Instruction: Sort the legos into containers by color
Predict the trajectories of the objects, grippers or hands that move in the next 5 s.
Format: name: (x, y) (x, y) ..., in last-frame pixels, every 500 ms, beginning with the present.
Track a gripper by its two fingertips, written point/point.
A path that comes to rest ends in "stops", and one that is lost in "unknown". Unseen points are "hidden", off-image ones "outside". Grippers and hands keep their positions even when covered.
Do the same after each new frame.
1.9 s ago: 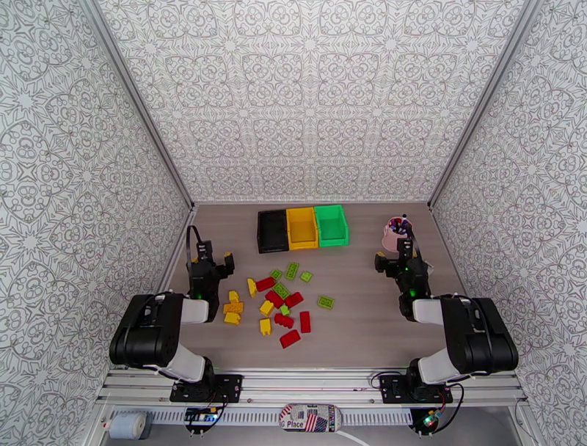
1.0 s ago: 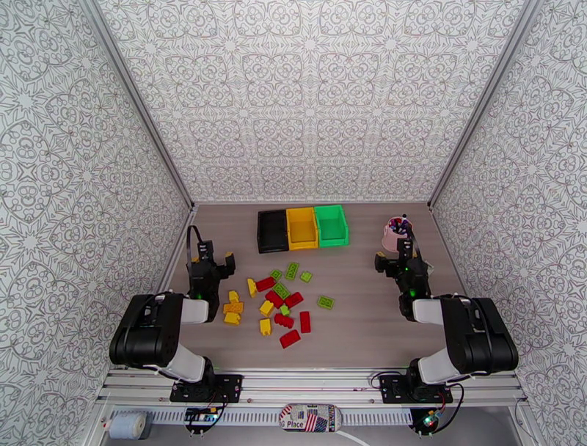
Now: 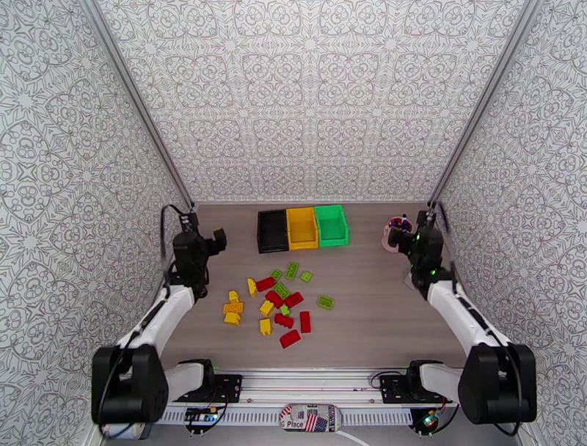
medium green lego brick: (326, 302) (326, 302) (326, 302) (326, 302) (326, 302) (326, 302) (328, 300) (333, 297) (330, 274) (326, 246) (312, 229)
left gripper: (186, 237)/(219, 230) (204, 259)/(229, 239) (210, 275)/(229, 240) (244, 289)/(269, 259) (243, 294)/(267, 266) (242, 298)/(265, 273) (247, 299)/(271, 275) (256, 297)/(282, 275) (262, 284)/(288, 264) (267, 269)/(292, 251) (266, 263)/(290, 247)
right gripper: (393, 231)/(426, 237) (387, 261)/(413, 278) (386, 275)/(411, 297) (347, 290)/(370, 306) (331, 292)/(356, 306) (316, 295)/(342, 306) (315, 295)/(339, 305) (324, 293)/(342, 302) (323, 270)/(338, 279) (320, 240)/(332, 252) (313, 217)/(323, 232)

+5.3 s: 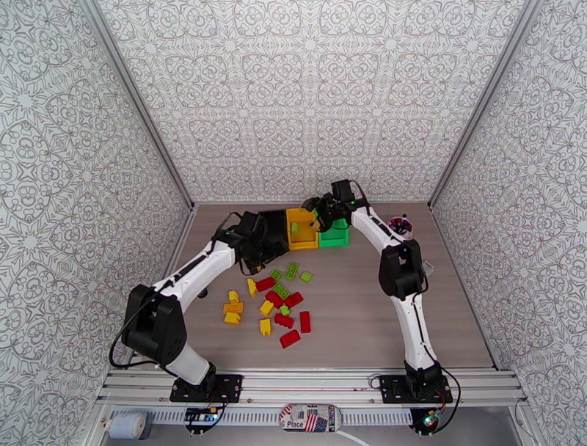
medium green lego brick: (295, 228) (307, 231) (307, 231) (307, 231) (307, 231) (307, 231) (307, 231) (307, 231) (307, 231) (307, 231) hidden
long green lego brick: (292, 271) (292, 271) (292, 271) (292, 271) (291, 271) (293, 264) (298, 239) (299, 229) (297, 234) stops
left gripper: (259, 269)/(283, 254) (261, 271)/(289, 260) (269, 270)/(294, 264) (276, 270)/(299, 269) (280, 271)/(299, 272) (285, 264)/(301, 264) (287, 238)/(303, 232) (280, 226)/(299, 216) (271, 229)/(293, 218) (230, 277)/(260, 260) (228, 309)/(246, 291)
right gripper: (305, 208)/(315, 227) (317, 234)/(334, 247) (330, 261)/(348, 275) (343, 288)/(363, 303) (350, 300)/(369, 315) (350, 301)/(370, 316) (353, 300)/(372, 315) (351, 298)/(371, 312) (346, 294)/(366, 307) (303, 275)/(324, 280) (298, 276)/(317, 279)

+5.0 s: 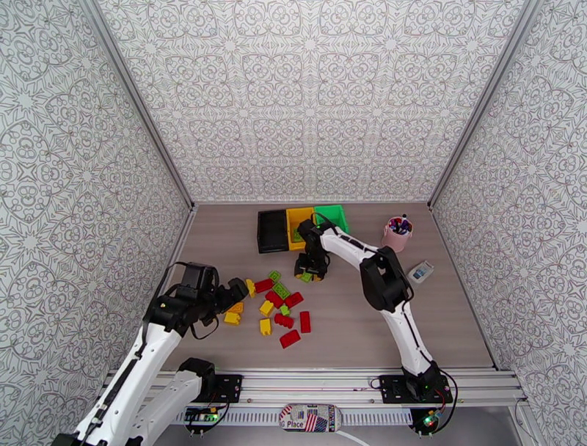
small green lego brick: (306, 276) (307, 276) (306, 260) (305, 231) (306, 226) stops
small green lego brick: (274, 276) (274, 276) (274, 276) (274, 276) (274, 276) (274, 276) (274, 276) (274, 276) (278, 271) (283, 265) (298, 239)
left gripper: (228, 309)/(246, 291) (228, 310)/(246, 291) (231, 309)/(249, 292) (235, 308)/(254, 292) (235, 309)/(256, 291) (241, 293)/(266, 279) (251, 279)/(277, 273) (260, 274)/(284, 276) (268, 269)/(288, 271) (276, 264)/(291, 264) (286, 237)/(303, 231)
right gripper: (298, 276)/(317, 279) (299, 275)/(315, 278) (300, 258)/(313, 262) (300, 227)/(312, 235) (302, 222)/(314, 231) (315, 238)/(331, 247) (331, 262)/(349, 270) (343, 284)/(362, 293) (345, 289)/(364, 298) (346, 289)/(364, 298) (350, 293)/(369, 303)

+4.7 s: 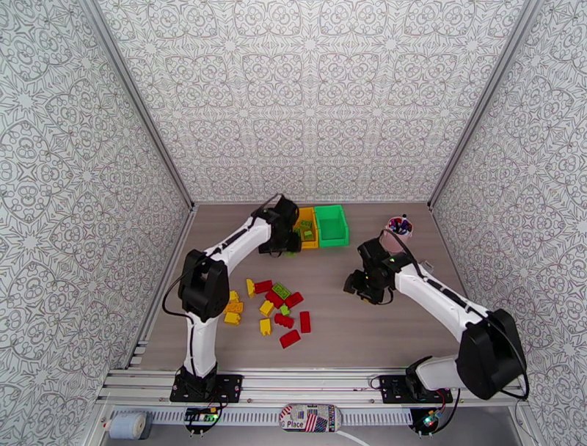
small green lego brick: (291, 251) (303, 230) stops
long green lego brick: (281, 291) (281, 291) (281, 291) (281, 291) (281, 291) (281, 291) (281, 291) (282, 291) (290, 285) (297, 259) (303, 233)
left gripper: (283, 252)/(298, 250) (288, 227)/(306, 219) (284, 228)/(305, 221) (258, 259)/(281, 247) (232, 290)/(257, 273) (229, 296)/(250, 279) (227, 300)/(245, 284) (227, 302)/(246, 286) (232, 300)/(252, 283) (244, 284)/(264, 267) (255, 267)/(277, 251)
right gripper: (347, 291)/(365, 300) (352, 295)/(371, 306) (351, 296)/(371, 306) (313, 292)/(334, 295) (274, 287)/(297, 284) (269, 288)/(293, 285) (266, 289)/(289, 285) (272, 288)/(291, 285) (283, 281)/(299, 280) (293, 253)/(307, 258) (302, 226)/(315, 236)

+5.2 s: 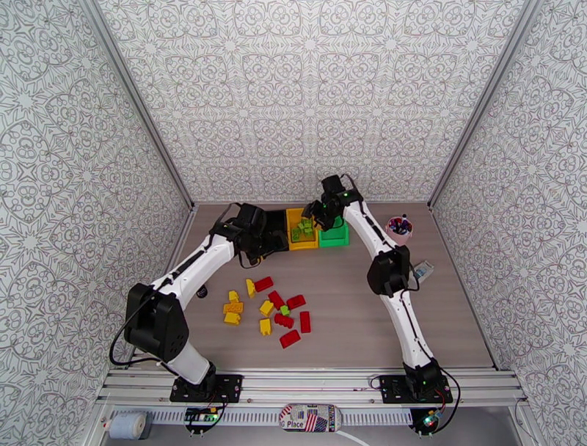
small green lego brick: (284, 310) (284, 310) (284, 310) hidden (284, 310) (285, 311) (286, 310) (285, 306) (286, 292) (288, 275) (290, 258)
left gripper: (260, 261)/(282, 245) (260, 277)/(286, 268) (264, 309)/(288, 305) (267, 315)/(291, 312) (268, 309)/(292, 306) (272, 309)/(292, 307) (277, 308)/(293, 306) (278, 304)/(293, 301) (279, 291)/(292, 286) (280, 274)/(292, 269) (281, 258)/(292, 251)
right gripper: (305, 215)/(318, 228) (311, 227)/(326, 238) (326, 258)/(343, 264) (323, 280)/(339, 284) (325, 282)/(342, 287) (327, 284)/(343, 288) (327, 283)/(343, 288) (327, 282)/(343, 287) (329, 281)/(345, 287) (331, 281)/(348, 288) (334, 281)/(351, 288)

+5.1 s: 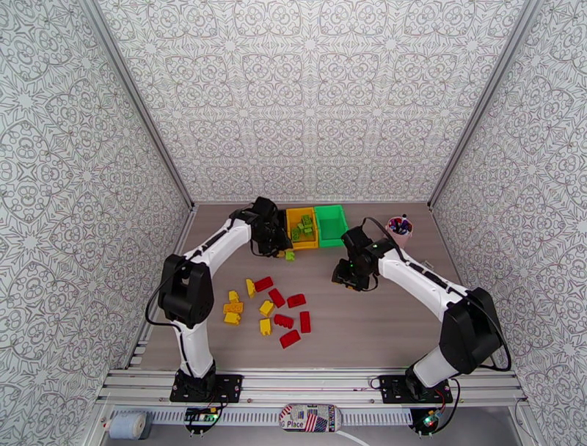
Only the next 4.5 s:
small green lego brick: (290, 255) (296, 244) (302, 233) (307, 224) stops
long red lego brick: (305, 322) (305, 322) (305, 322) (305, 322) (305, 322) (305, 322) (305, 322) (313, 316) (325, 300) (336, 274)
left gripper: (282, 254)/(292, 248) (277, 245)/(291, 235) (273, 236)/(290, 222) (266, 232)/(287, 216) (250, 250)/(274, 238) (236, 277)/(266, 262) (235, 285)/(265, 269) (252, 291)/(282, 277) (277, 278)/(306, 265) (293, 258)/(320, 243)
right gripper: (335, 281)/(351, 288) (333, 281)/(351, 289) (331, 281)/(350, 289) (326, 284)/(345, 292) (306, 298)/(327, 302) (294, 315)/(321, 316) (294, 320)/(316, 320) (304, 314)/(322, 314) (319, 297)/(334, 300) (331, 270)/(344, 276)

